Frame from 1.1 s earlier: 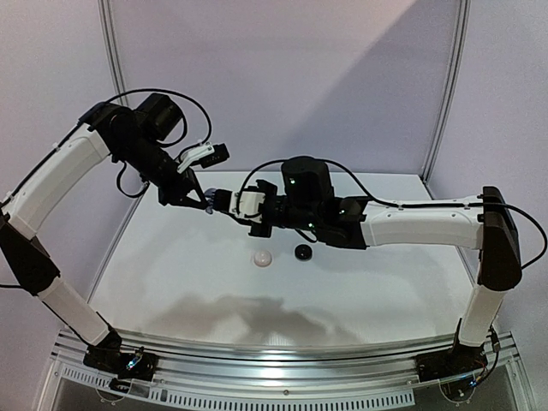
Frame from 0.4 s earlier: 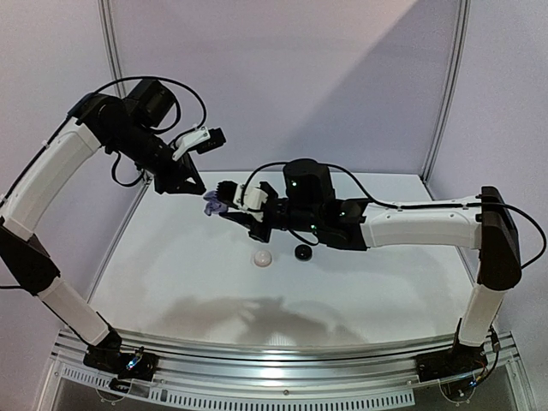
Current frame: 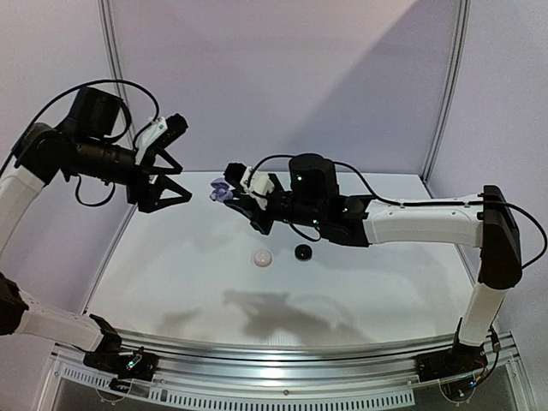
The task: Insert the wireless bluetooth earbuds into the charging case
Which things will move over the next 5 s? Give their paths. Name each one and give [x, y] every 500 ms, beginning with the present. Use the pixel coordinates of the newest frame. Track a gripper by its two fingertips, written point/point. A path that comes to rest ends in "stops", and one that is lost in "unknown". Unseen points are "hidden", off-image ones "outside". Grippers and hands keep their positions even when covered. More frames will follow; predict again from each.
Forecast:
purple earbud charging case: [221, 191] [223, 178] [223, 172] [222, 170] [220, 171] [218, 172] [212, 176] [209, 181] [221, 184] [267, 220] [273, 262]
robot's left gripper: [182, 171]/[190, 198] [191, 173]/[207, 194] [202, 167]/[219, 183] [198, 163]/[212, 178] [192, 160]/[207, 175] [190, 157]/[206, 175] [203, 162]/[198, 204] [205, 173]/[199, 200] [201, 156]/[200, 203] [169, 165]/[191, 186] [161, 174]/[184, 188]
robot's right gripper: [227, 202]/[230, 195] [228, 185]/[232, 178] [226, 185]/[230, 177] [226, 181]/[231, 174] [226, 181]/[230, 173] [223, 184]/[227, 176] [219, 189]/[221, 179] [215, 193]/[217, 184] [229, 173]/[232, 167] [270, 219]/[274, 219] [274, 282]/[279, 285]

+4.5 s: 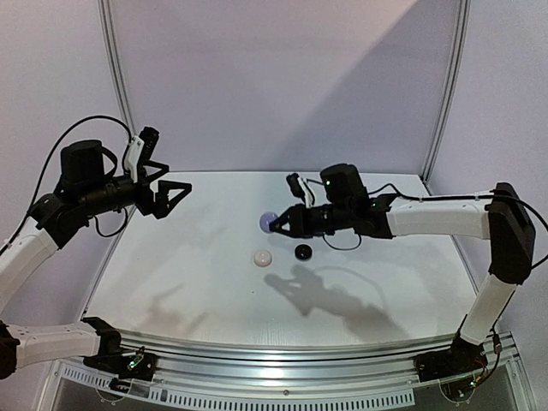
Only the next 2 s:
purple earbud charging case: [270, 223] [273, 265] [275, 291] stops
robot's left gripper: [168, 168]/[190, 187] [160, 174]/[184, 187] [156, 173]/[180, 185] [139, 188]/[165, 192] [120, 234]/[148, 230]
robot's right gripper: [271, 227]/[275, 228] [274, 283]/[279, 286] [275, 285]/[291, 292] [310, 217]/[339, 227] [429, 202]/[454, 223]

